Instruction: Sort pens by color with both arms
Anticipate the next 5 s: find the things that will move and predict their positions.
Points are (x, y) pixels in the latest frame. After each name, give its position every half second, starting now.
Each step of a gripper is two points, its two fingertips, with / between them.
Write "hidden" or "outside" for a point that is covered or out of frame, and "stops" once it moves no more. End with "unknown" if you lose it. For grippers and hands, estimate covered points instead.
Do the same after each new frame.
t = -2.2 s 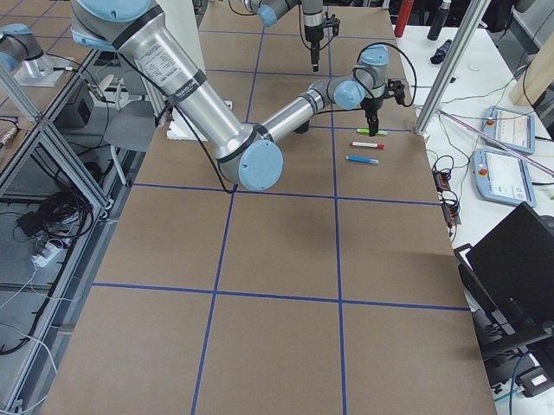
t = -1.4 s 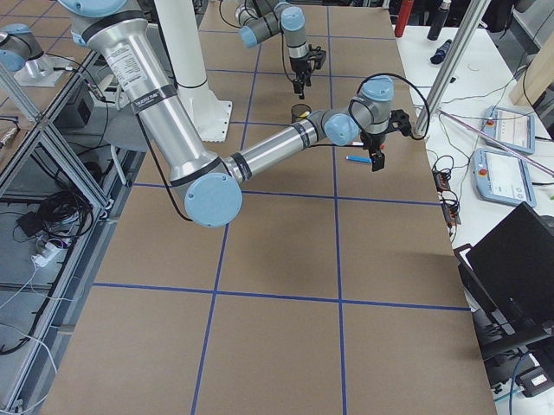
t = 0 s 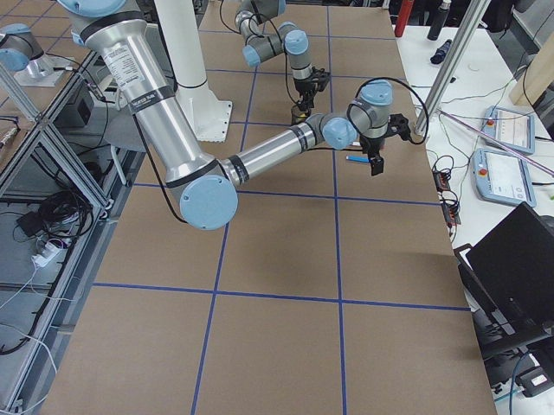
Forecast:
yellow pen: (299, 119) hidden hidden hidden hidden (297, 108) (306, 103) (320, 96) (334, 91) (351, 92) (368, 92)
robot's left gripper: (311, 108)/(307, 115) (310, 110)/(306, 117) (307, 113)/(304, 118) (305, 114)/(303, 118) (305, 113)/(303, 116) (306, 103)/(304, 105) (311, 88)/(309, 91) (324, 80)/(322, 82) (339, 75)/(338, 76) (358, 77)/(357, 79) (376, 75)/(376, 77)
robot's right gripper: (365, 154)/(374, 174) (366, 155)/(374, 175) (365, 156)/(374, 176) (365, 155)/(373, 175) (365, 154)/(373, 174) (364, 153)/(372, 173) (364, 153)/(372, 173) (364, 160)/(371, 180) (364, 165)/(370, 186) stops

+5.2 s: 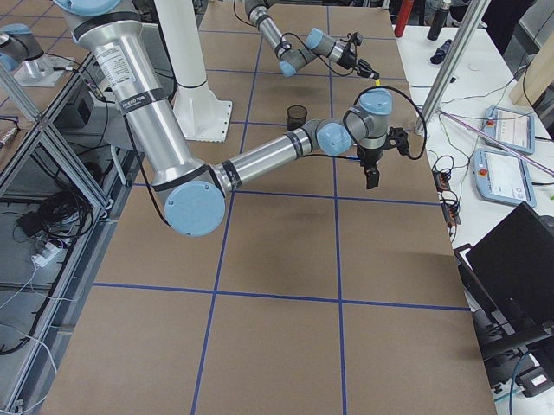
yellow pen: (374, 93) hidden hidden hidden hidden hidden hidden (346, 121) stops
robot's left gripper: (377, 77)/(378, 79) (382, 86)/(382, 88) (374, 95)/(375, 97) (372, 95)/(373, 99) (371, 87)/(370, 96) (361, 72)/(358, 85) (350, 38)/(344, 52) (347, 9)/(339, 21) outside/(334, 5) outside outside
robot's right gripper: (363, 167)/(369, 188) (363, 167)/(369, 188) (363, 167)/(369, 188) (363, 167)/(369, 188) (364, 166)/(370, 187) (362, 167)/(369, 188) (356, 177)/(363, 199) (340, 222)/(350, 247) (312, 273)/(321, 302) (291, 306)/(297, 339) (301, 293)/(307, 327)

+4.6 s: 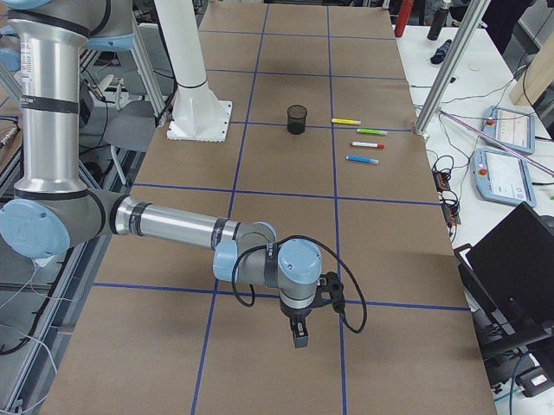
robot's right gripper: (291, 306)/(297, 339) (304, 287)/(311, 320) (310, 264)/(316, 296) (310, 255)/(316, 285) (307, 256)/(312, 285) (306, 259)/(312, 288) stops

